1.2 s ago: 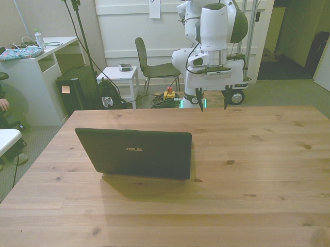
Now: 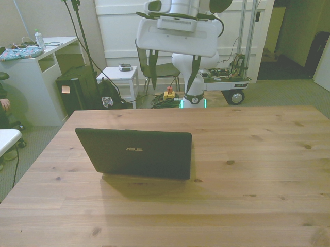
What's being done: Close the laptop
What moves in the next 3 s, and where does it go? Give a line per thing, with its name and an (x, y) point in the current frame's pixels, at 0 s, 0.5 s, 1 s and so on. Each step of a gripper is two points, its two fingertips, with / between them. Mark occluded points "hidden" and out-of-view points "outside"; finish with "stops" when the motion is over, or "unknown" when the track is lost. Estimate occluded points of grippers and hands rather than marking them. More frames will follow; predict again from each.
black ASUS laptop: (139, 153) (139, 153) (139, 153) (139, 153) (140, 151) (144, 147) (146, 145)
gripper: (156, 87)/(185, 91) (117, 97)/(150, 103) (106, 141)/(139, 146) (116, 151)/(145, 154) (127, 144)/(142, 146) (142, 128)/(143, 129) (159, 136)/(159, 136)

